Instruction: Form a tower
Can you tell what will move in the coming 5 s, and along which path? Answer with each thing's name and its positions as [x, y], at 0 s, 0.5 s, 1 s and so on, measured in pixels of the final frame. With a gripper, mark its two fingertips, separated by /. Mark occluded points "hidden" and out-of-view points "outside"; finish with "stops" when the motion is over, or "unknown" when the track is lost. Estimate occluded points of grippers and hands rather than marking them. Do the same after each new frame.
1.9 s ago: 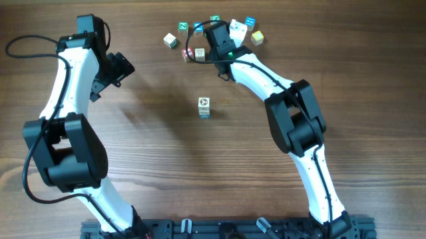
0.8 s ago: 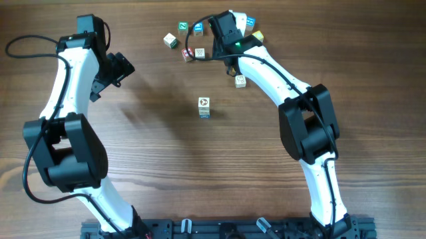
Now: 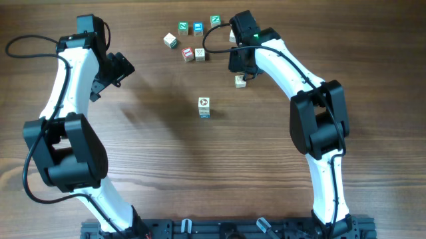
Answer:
yellow wooden letter block: hidden hidden [233, 106] [236, 110] [248, 108] [257, 104] stops
robot's right gripper: [236, 66]/[247, 68] [238, 62]/[245, 62] [236, 97]/[244, 96] [229, 114]/[237, 113] [245, 108]/[254, 108] [251, 102]/[266, 102] [251, 102]/[266, 101] [248, 102]/[269, 101] [253, 103]/[265, 103] stops

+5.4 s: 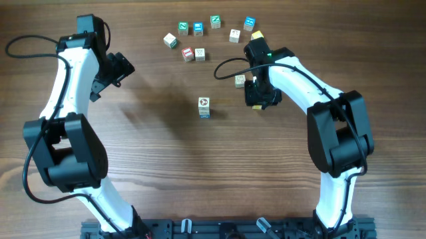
yellow wooden letter block: [257, 104] [257, 103] [257, 103] [257, 102] [255, 61] [228, 73] hidden hidden hidden hidden hidden
robot's right gripper: [252, 103]/[264, 103] [252, 103]/[264, 103] [252, 102]/[263, 102] [254, 100]/[263, 100] [253, 59]/[262, 60] [223, 74]/[232, 74] [211, 87]/[221, 88] [212, 93]/[222, 94] [204, 93]/[213, 93] [202, 93]/[211, 94] [199, 94]/[208, 94]

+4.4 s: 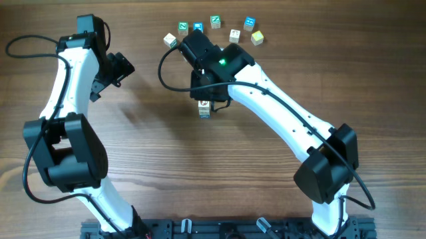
robot's right gripper: [202, 93]/[211, 93] [199, 94]/[208, 95] [196, 99]/[205, 99] [200, 99]/[209, 99] [201, 99]/[210, 100] [199, 100]/[210, 100] [199, 99]/[210, 99] [198, 99]/[210, 99] [196, 103]/[216, 103] [197, 102]/[212, 102] [198, 101]/[210, 102]

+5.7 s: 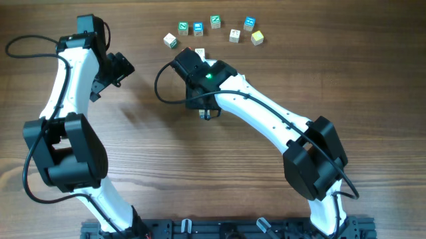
robot's right gripper: [197, 100]/[208, 100] [197, 102]/[211, 102] [180, 90]/[213, 88] [218, 57]/[221, 57] [240, 50]/[268, 53] [232, 58]/[265, 61] [230, 64]/[258, 65] [233, 77]/[253, 75] [232, 79]/[251, 77] [230, 81]/[253, 78] [234, 81]/[246, 80]

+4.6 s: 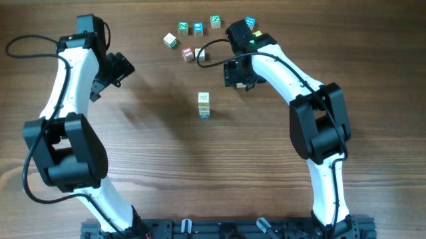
robot's right gripper: [231, 81]/[252, 79] [234, 81]/[246, 80] [234, 83]/[246, 82] [229, 85]/[242, 84] [229, 86]/[243, 86] [229, 85]/[243, 86] [228, 84]/[243, 85] [229, 82]/[241, 83] [233, 73]/[241, 74] [215, 71]/[225, 71] [198, 88]/[208, 88]

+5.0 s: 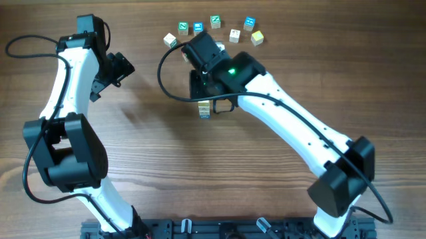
robot's right gripper: [198, 88]/[208, 88] [199, 97]/[208, 97] [199, 96]/[209, 96] [199, 96]/[208, 96] [197, 96]/[209, 96] [196, 94]/[208, 94] [196, 97]/[211, 97] [197, 96]/[208, 96] [187, 94]/[215, 95] [222, 63]/[253, 71] [232, 58]/[264, 66]

